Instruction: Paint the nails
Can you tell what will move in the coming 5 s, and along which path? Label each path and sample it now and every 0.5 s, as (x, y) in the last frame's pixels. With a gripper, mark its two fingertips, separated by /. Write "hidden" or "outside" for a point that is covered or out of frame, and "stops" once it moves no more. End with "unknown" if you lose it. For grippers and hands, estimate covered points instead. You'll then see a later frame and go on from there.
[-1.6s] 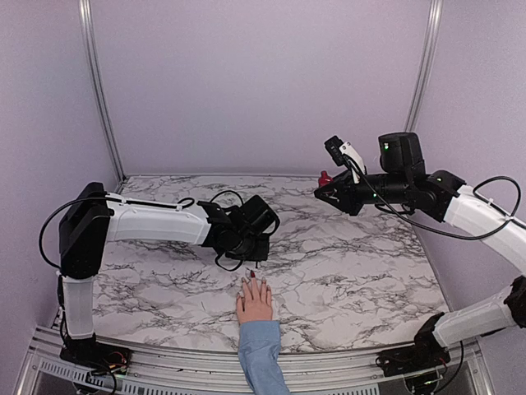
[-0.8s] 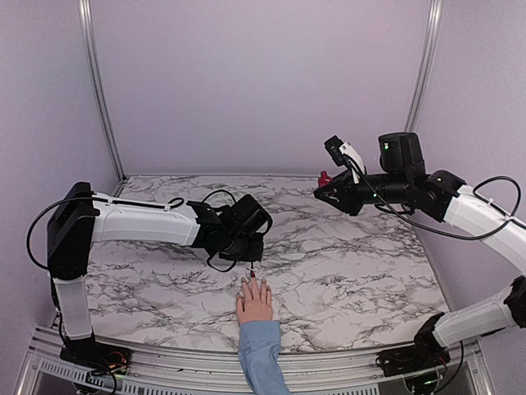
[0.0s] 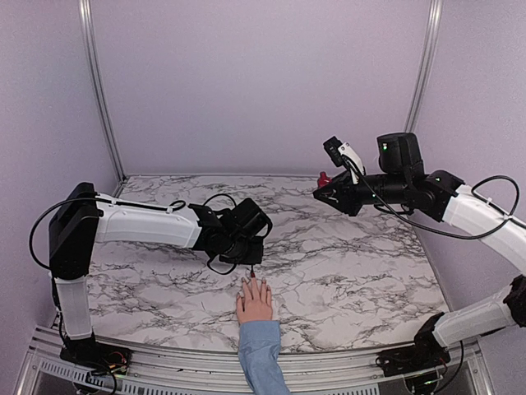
red nail polish bottle: (324, 184) (324, 184) (324, 184) (324, 184) (324, 184) (324, 184) (324, 184) (323, 184) (323, 184) (319, 180) (310, 179)
white brush cap: (251, 257) (251, 258) (251, 260) (249, 262) (249, 258) (250, 256) (252, 258) (251, 257) (247, 249) (248, 176) (272, 132)
robot's left gripper: (249, 255)/(254, 255) (250, 256)/(255, 256) (248, 259)/(254, 259) (247, 261)/(252, 261) (245, 257)/(250, 257) (249, 252)/(254, 253) (249, 258)/(255, 258) (249, 255)/(254, 255) (245, 251)/(250, 251) (244, 179)/(249, 178) (263, 115)/(268, 116)
robot's right gripper: (315, 194)/(319, 190) (315, 194)/(319, 190) (315, 194)/(319, 190) (315, 194)/(319, 190) (315, 194)/(319, 190) (315, 194)/(319, 190) (315, 194)/(319, 190) (314, 195)/(318, 191) (314, 195)/(318, 191) (310, 196)/(313, 192) (300, 188)/(300, 183)

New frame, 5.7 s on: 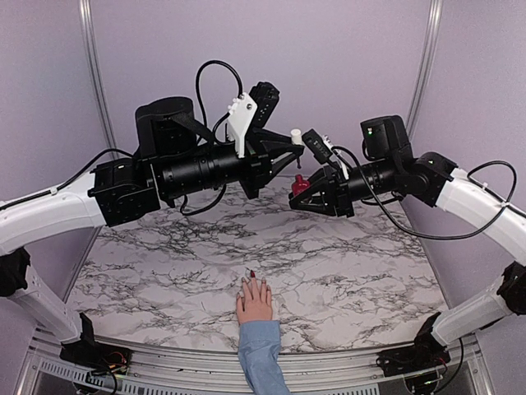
white brush cap: (297, 146) (297, 157) (296, 157) (296, 158) (295, 159) (294, 157) (293, 153) (293, 153) (294, 155) (296, 158) (298, 161)
robot's left gripper: (297, 144)/(301, 149) (297, 155)/(301, 161) (296, 154)/(301, 160) (296, 156)/(300, 161) (296, 157)/(300, 163) (295, 156)/(300, 162) (292, 152)/(297, 157) (292, 152)/(297, 156) (294, 153)/(298, 158) (295, 156)/(300, 161) (297, 161)/(302, 165)

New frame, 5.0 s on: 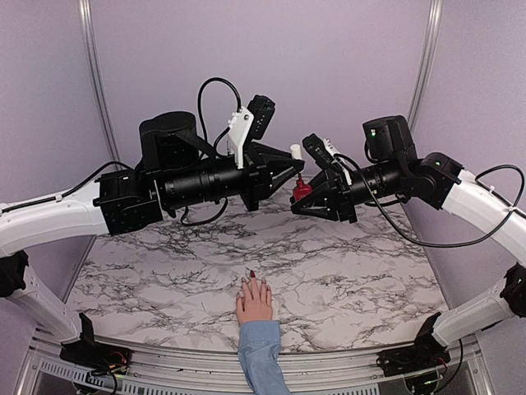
red nail polish bottle: (302, 194) (304, 193) (306, 189) (309, 185) (311, 179) (312, 172) (313, 165) (312, 166) (310, 168) (309, 170) (309, 172)
white brush cap: (298, 160) (299, 168) (302, 167) (303, 164) (305, 159) (307, 152) (309, 146) (308, 147) (305, 148) stops
robot's left gripper: (297, 160)/(302, 165) (298, 167)/(302, 171) (301, 167)/(305, 170) (303, 163)/(307, 167) (297, 158)/(309, 168) (289, 135)/(305, 139) (299, 146)/(313, 147) (304, 147)/(314, 147) (306, 153)/(311, 154) (304, 153)/(307, 154) (308, 157)/(309, 160)
robot's right gripper: (292, 210)/(292, 203) (293, 209)/(292, 202) (294, 203)/(294, 196) (298, 199)/(297, 192) (299, 191)/(299, 184) (300, 180)/(303, 175) (301, 178)/(305, 173) (301, 178)/(305, 174) (298, 181)/(302, 176) (294, 183)/(294, 178) (296, 190)/(294, 185)

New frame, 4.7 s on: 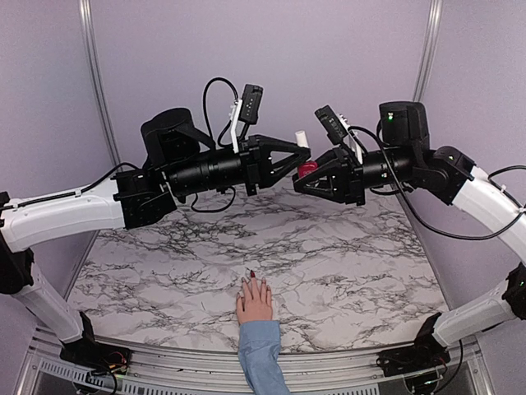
red nail polish bottle: (308, 171) (309, 174) (308, 165) (307, 156) (305, 157) (302, 160) (301, 160) (303, 157) (306, 150) (307, 148) (304, 140)
white brush cap: (303, 148) (304, 150) (304, 144) (303, 138) (300, 140) (298, 143) (297, 143) (298, 138) (302, 126) (302, 121) (301, 116)
robot's left gripper: (307, 154)/(309, 156) (306, 153)/(308, 158) (274, 135)/(285, 140) (281, 130)/(297, 129) (286, 144)/(303, 143) (294, 139)/(307, 138) (296, 142)/(301, 141) (295, 139)/(299, 139) (307, 122)/(309, 124) (306, 121)/(306, 123) (282, 120)/(288, 124)
robot's right gripper: (294, 186)/(293, 181) (296, 190)/(293, 184) (294, 169)/(296, 163) (296, 168)/(300, 164) (293, 171)/(297, 167) (291, 172)/(295, 168) (291, 174)/(295, 169) (288, 174)/(291, 169) (294, 164)/(292, 158) (295, 165)/(290, 160) (287, 151)/(287, 146)

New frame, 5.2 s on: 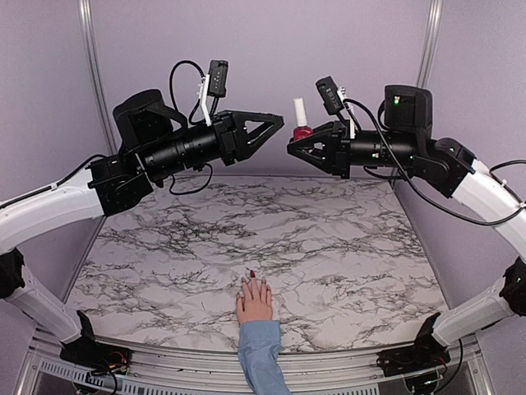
red nail polish bottle: (303, 137) (308, 148) (306, 152) (304, 157) (299, 159) (298, 159) (294, 161) (277, 168) (282, 160) (283, 156) (277, 161)
white brush cap: (300, 114) (304, 130) (301, 135) (299, 139) (294, 141) (295, 136) (290, 138) (274, 150) (279, 142) (281, 138) (275, 144)
robot's left gripper: (273, 119)/(282, 121) (283, 124)/(299, 124) (289, 134)/(305, 133) (296, 139)/(302, 138) (295, 143)/(300, 143) (299, 137)/(302, 139) (294, 149)/(297, 156) (224, 122)/(239, 121) (251, 143)/(268, 144) (262, 142)/(277, 144) (272, 140)/(280, 141)
robot's right gripper: (288, 149)/(290, 144) (296, 159)/(301, 156) (297, 163)/(302, 160) (292, 169)/(297, 166) (287, 174)/(291, 170) (283, 174)/(283, 168) (280, 176)/(278, 170) (262, 183)/(265, 179) (272, 170)/(277, 167) (270, 166)/(276, 163) (266, 172)/(271, 169)

